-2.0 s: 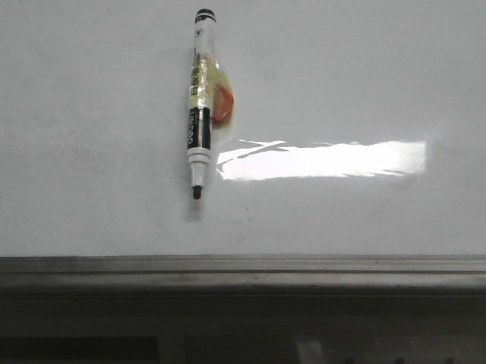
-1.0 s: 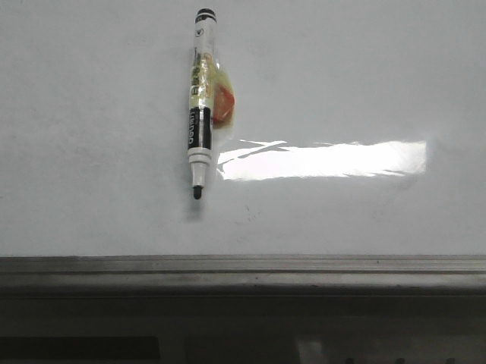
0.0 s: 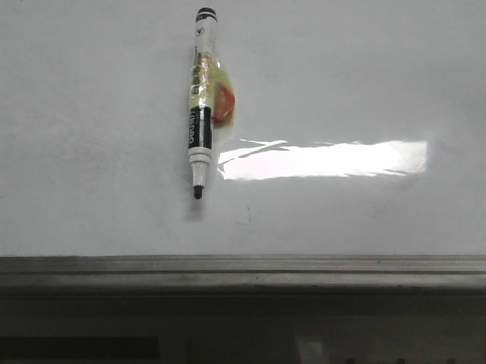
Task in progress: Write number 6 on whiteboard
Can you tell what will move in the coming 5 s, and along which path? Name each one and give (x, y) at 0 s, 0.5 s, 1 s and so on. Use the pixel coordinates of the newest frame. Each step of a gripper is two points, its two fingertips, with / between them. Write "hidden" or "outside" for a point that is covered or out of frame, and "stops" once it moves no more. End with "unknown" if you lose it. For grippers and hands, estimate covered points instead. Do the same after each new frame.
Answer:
black and white marker with taped red magnet: (204, 103) (204, 103) (204, 103) (224, 89) (259, 66) (278, 55) (286, 51) (289, 51) hidden hidden hidden
left gripper: outside outside (226, 121)/(166, 147) (239, 121)/(191, 138) (261, 121)/(234, 123) (279, 108)/(260, 106) (295, 87)/(275, 87) (301, 80)/(281, 81) outside outside outside

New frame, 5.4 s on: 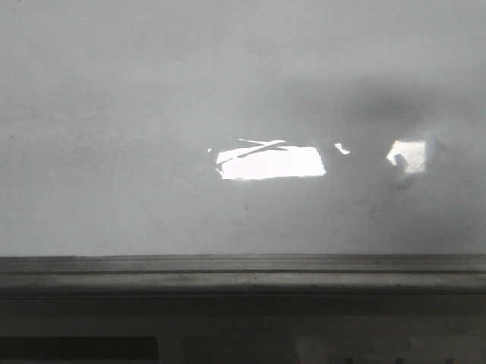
black and white marker with taped red magnet: hidden hidden hidden hidden hidden (348, 10) (344, 9) (352, 12) (338, 24) (369, 40) (343, 34)

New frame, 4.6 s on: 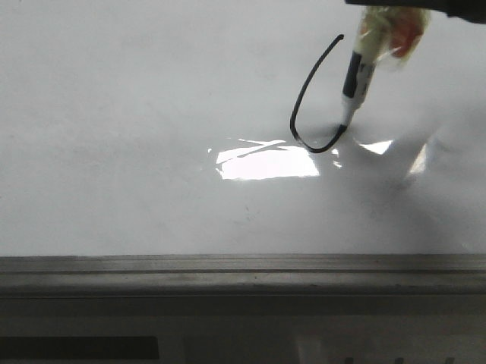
black and white marker with taped red magnet: (377, 44) (334, 32) (298, 27) (356, 64) (349, 69) (380, 44) hidden (252, 38) (260, 42) (294, 51) (288, 61)
left gripper: outside outside outside (287, 226)/(243, 168) (376, 200)/(316, 149) (337, 48)/(300, 37) (356, 43)/(319, 35) outside outside outside outside

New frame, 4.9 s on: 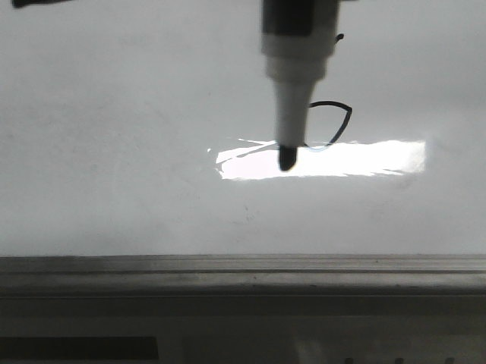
black and white marker with taped red magnet: (297, 61) (252, 64) (207, 68) (135, 80) (178, 94) (209, 95) (215, 80) (219, 82) (211, 82) (210, 82) (221, 90)
left gripper: outside outside outside (171, 113)/(156, 115) (209, 122)/(192, 125) (238, 121)/(220, 125) (245, 107)/(227, 113) (248, 108)/(231, 115) (239, 108)/(222, 115) (238, 108)/(221, 115) (255, 91)/(200, 108)

